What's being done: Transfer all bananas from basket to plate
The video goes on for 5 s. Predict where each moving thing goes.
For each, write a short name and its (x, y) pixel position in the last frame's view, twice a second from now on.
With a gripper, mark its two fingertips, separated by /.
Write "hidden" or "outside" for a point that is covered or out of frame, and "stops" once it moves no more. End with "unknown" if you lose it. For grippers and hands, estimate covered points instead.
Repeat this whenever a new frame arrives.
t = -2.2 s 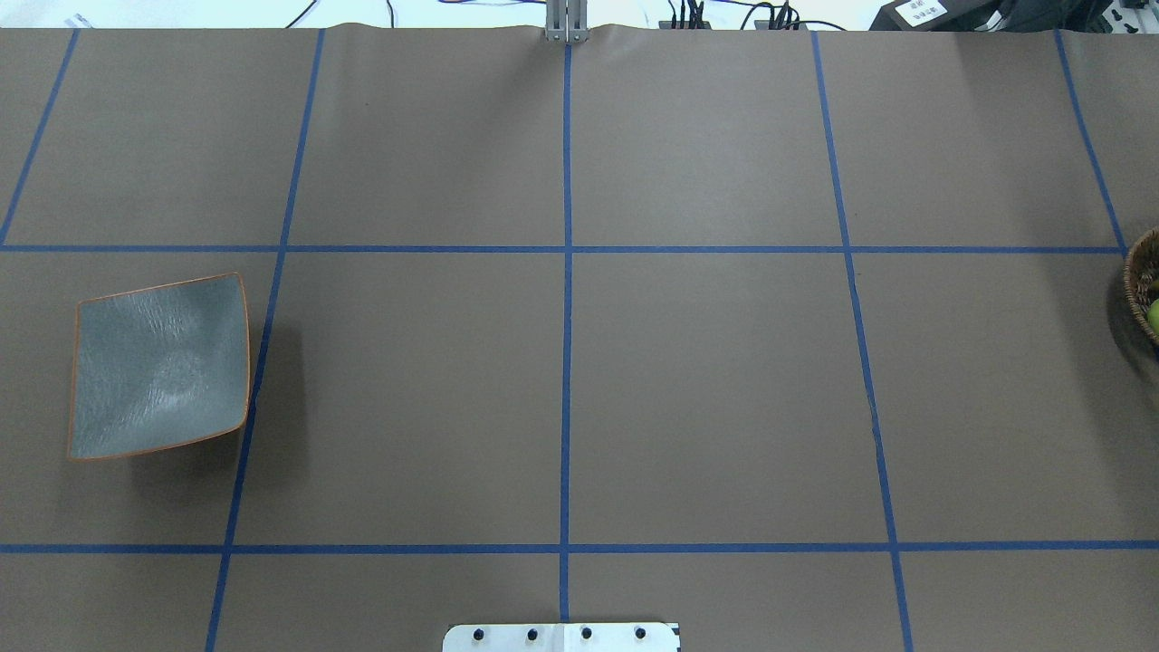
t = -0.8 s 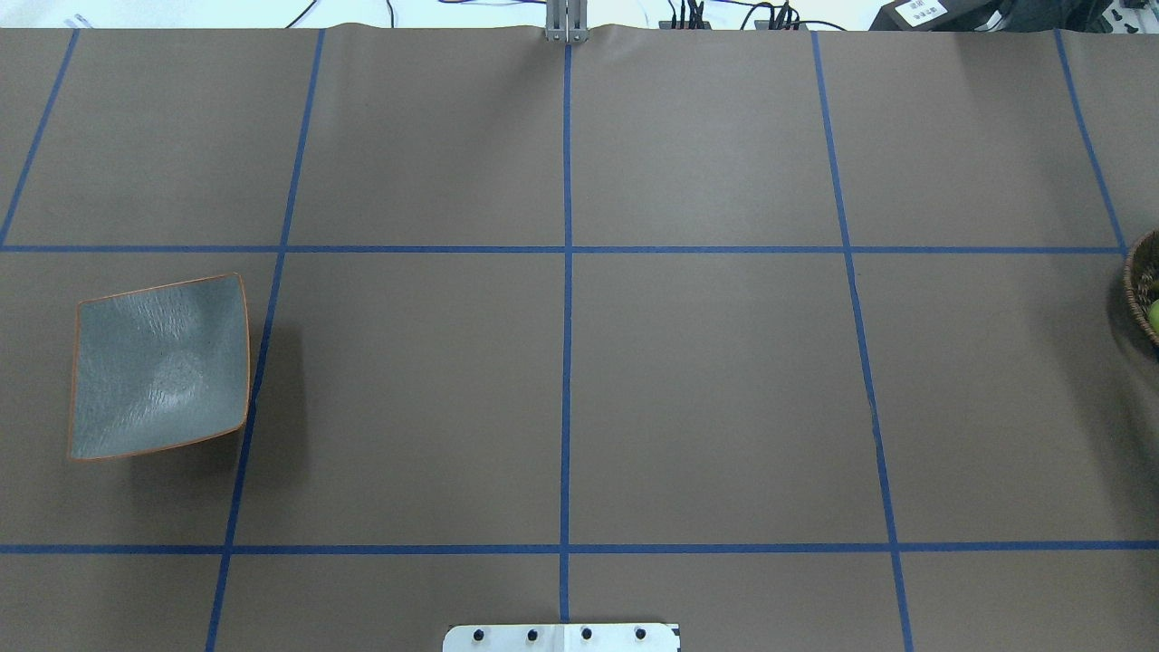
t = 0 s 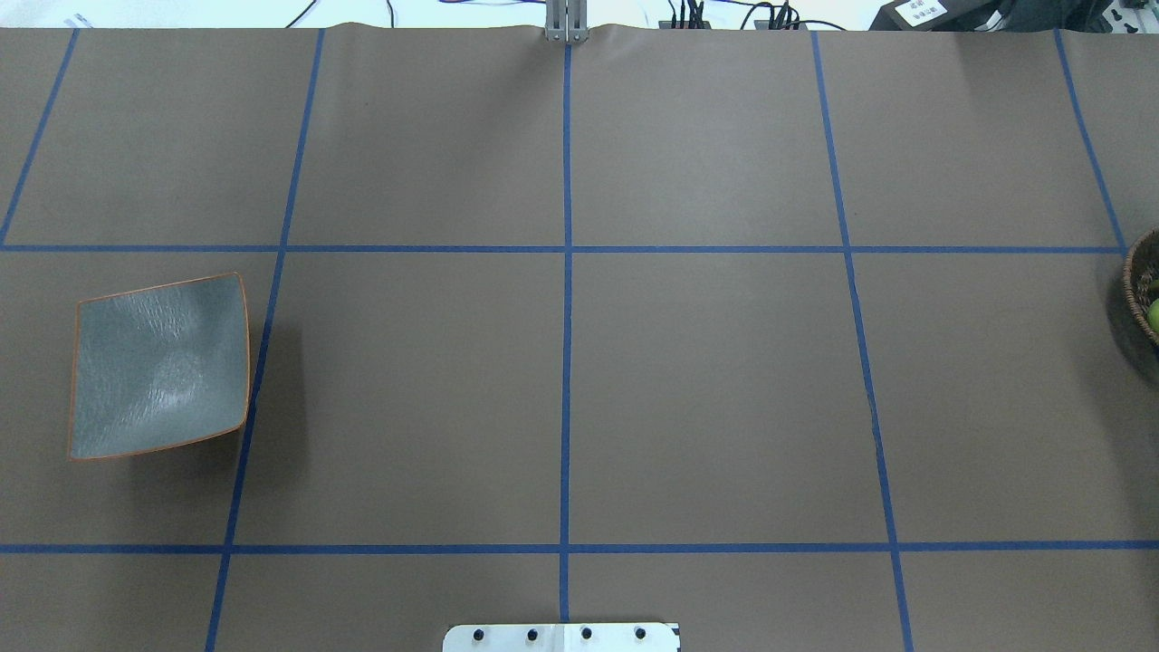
bright yellow curved banana: hidden hidden hidden hidden hidden hidden (1014, 155) (840, 142) (697, 159) (600, 182) (559, 194)
robot's left gripper: outside outside outside outside outside outside outside outside (10, 72)/(59, 89) (210, 123)/(250, 138) (319, 185)/(358, 199)
robot's right gripper: outside outside outside outside outside (1157, 198)/outside (1006, 150)/(1036, 148) (819, 133)/(849, 140) (685, 157)/(717, 168) (582, 189)/(617, 199) (546, 191)/(584, 201)

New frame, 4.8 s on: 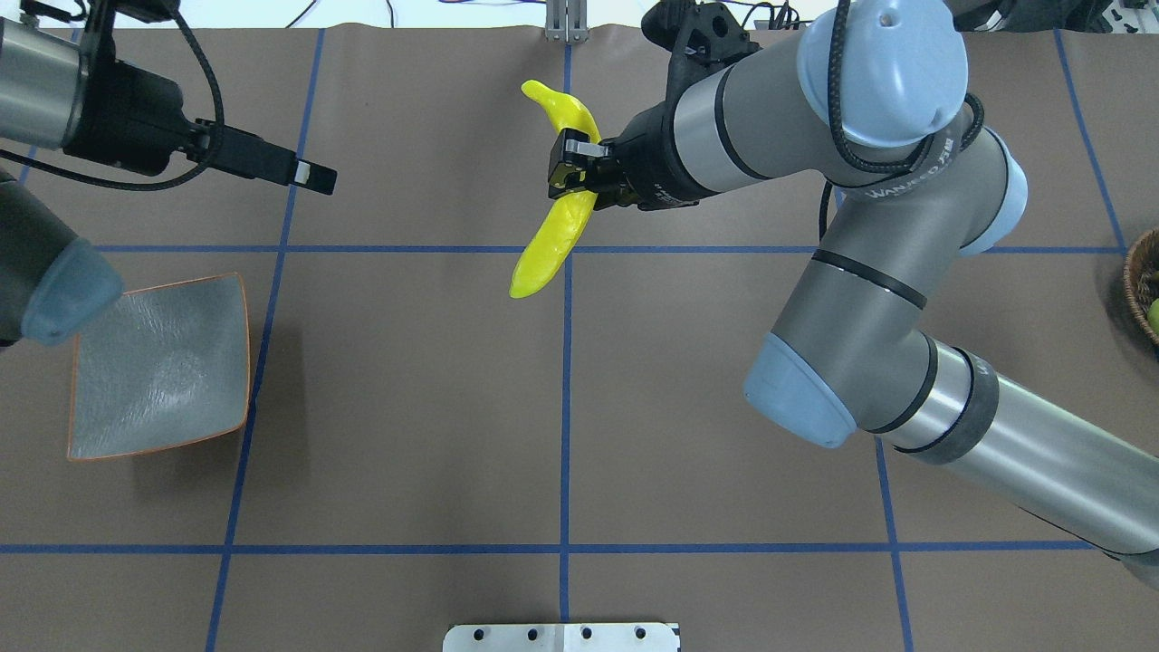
bright yellow curved banana: (563, 188) (551, 204) (531, 214) (511, 221) (498, 231) (485, 239) (482, 239) (479, 241) (474, 243) (412, 266) (307, 290)
robot's left gripper: (293, 168)/(332, 182) (349, 193)/(389, 209) (423, 243)/(464, 266) (453, 284)/(494, 311) (467, 295)/(504, 321) (479, 301)/(504, 319) (483, 303)/(502, 316) (479, 304)/(498, 317) (470, 304)/(489, 316) (415, 323)/(433, 334) (302, 350)/(320, 360)
robot's right gripper: (554, 190)/(591, 201) (544, 202)/(583, 212) (519, 214)/(559, 224) (499, 222)/(540, 231) (486, 231)/(527, 239) (474, 238)/(516, 245) (471, 239)/(513, 246) (452, 232)/(534, 244) (489, 207)/(574, 222) (616, 149)/(695, 161) (747, 129)/(822, 129)

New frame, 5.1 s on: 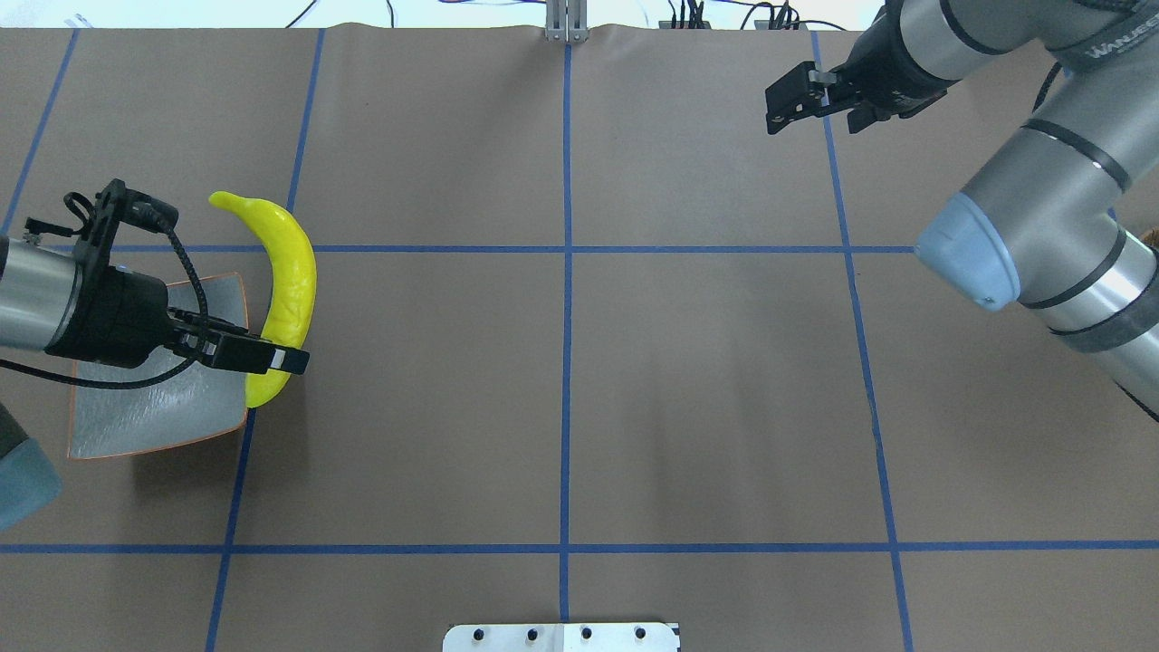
bright yellow curved banana: (284, 295) (232, 319) (181, 343) (158, 356) (162, 359) (166, 362) stops
robot's left gripper: (288, 352)/(306, 362) (208, 372)/(228, 379) (153, 411)/(176, 417) (173, 387)/(199, 390) (184, 387)/(209, 390) (191, 385)/(228, 391) (179, 370)/(234, 380) (158, 335)/(210, 342) (158, 328)/(210, 336) stops
robot's right gripper: (770, 127)/(844, 126) (884, 124)/(956, 113) (996, 131)/(1063, 113) (1013, 137)/(1081, 118) (1018, 138)/(1086, 120) (1027, 140)/(1095, 122) (1043, 146)/(1111, 128) (1126, 185)/outside outside outside outside

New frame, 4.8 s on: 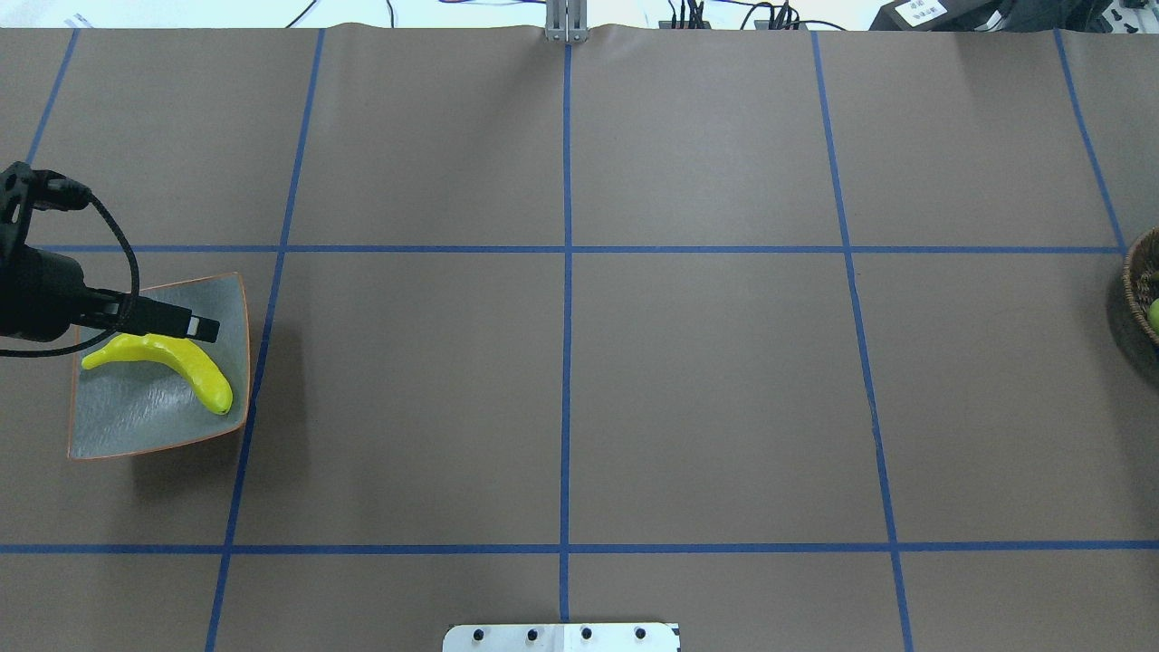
robot's right gripper: outside outside outside outside outside outside outside outside outside outside (1125, 110)/(1157, 100)

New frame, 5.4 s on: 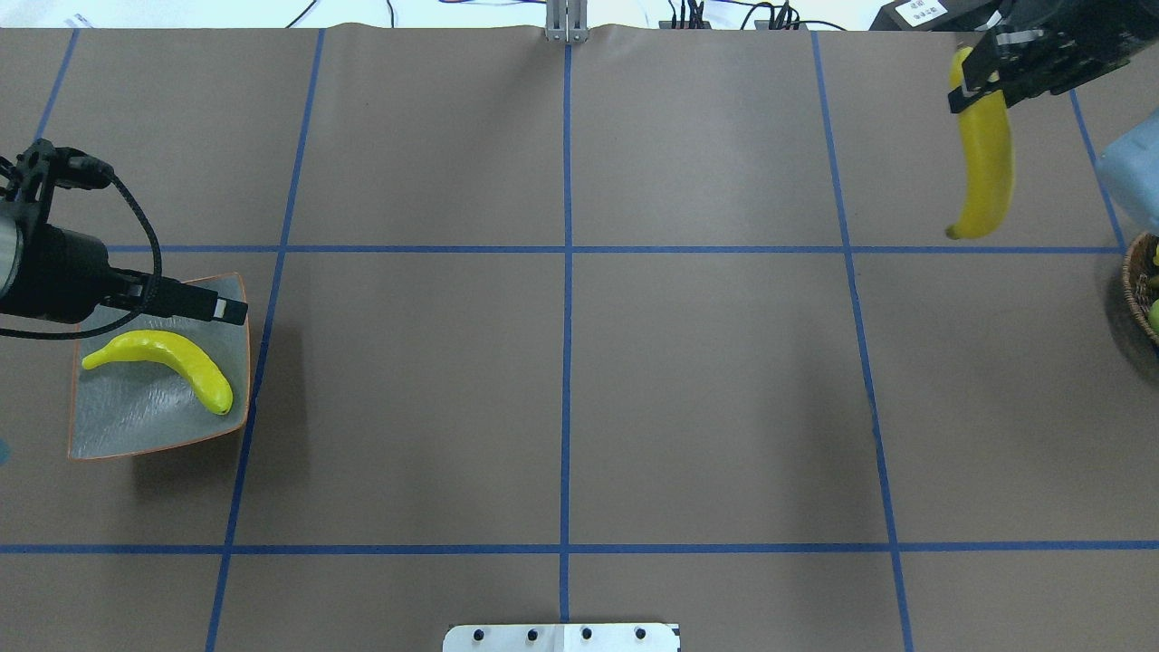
darker yellow banana: (983, 145) (827, 173) (671, 202) (569, 231) (531, 251) (503, 269) (486, 287) (479, 293) (475, 294) (453, 295) (376, 315)
robot's left gripper: (195, 303)/(244, 314) (265, 263)/(314, 274) (345, 235)/(396, 239) (401, 235)/(450, 240) (436, 271)/(484, 283) (450, 289)/(496, 306) (463, 296)/(505, 313) (488, 309)/(509, 318) (486, 310)/(507, 319) (474, 312)/(495, 321) (386, 342)/(406, 348)
robot's right gripper: (953, 107)/(987, 107) (779, 124)/(812, 137) (634, 151)/(667, 172) (564, 182)/(597, 206) (523, 197)/(558, 220) (493, 212)/(531, 234) (475, 229)/(514, 250) (460, 228)/(501, 249) (445, 222)/(516, 252) (465, 198)/(553, 236) (589, 145)/(665, 180)

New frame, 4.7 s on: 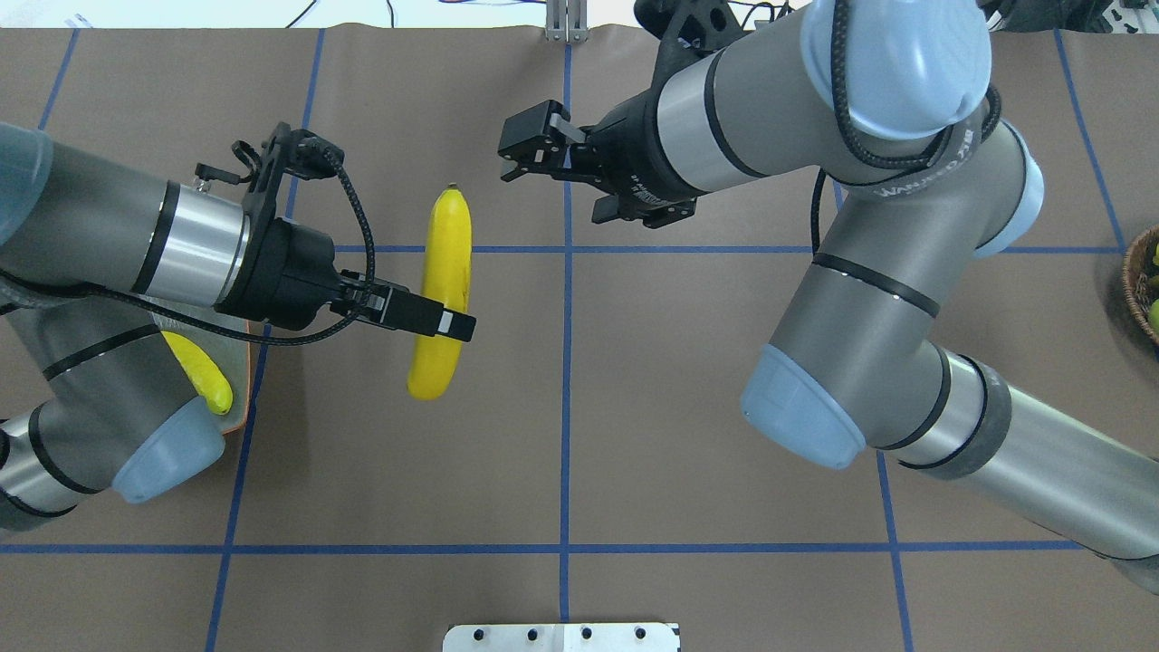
darker yellow banana: (442, 295) (337, 314) (234, 312) (168, 319) (135, 335) (129, 342) (134, 344) stops
robot's left gripper: (452, 321)/(472, 329) (343, 350)/(363, 355) (241, 340)/(262, 341) (180, 329)/(204, 327) (145, 349)/(170, 346) (136, 355)/(161, 354) (132, 351)/(167, 352) (120, 335)/(173, 338) (85, 297)/(135, 299) (85, 289)/(134, 290) (86, 285)/(135, 287)
robot's right gripper: (504, 176)/(588, 214) (640, 132)/(714, 163) (785, 136)/(855, 147) (915, 162)/(982, 154) (1018, 180)/(1082, 161) (1028, 182)/(1092, 162) (1027, 181)/(1091, 162) (1036, 186)/(1100, 167) (1099, 202)/outside outside outside

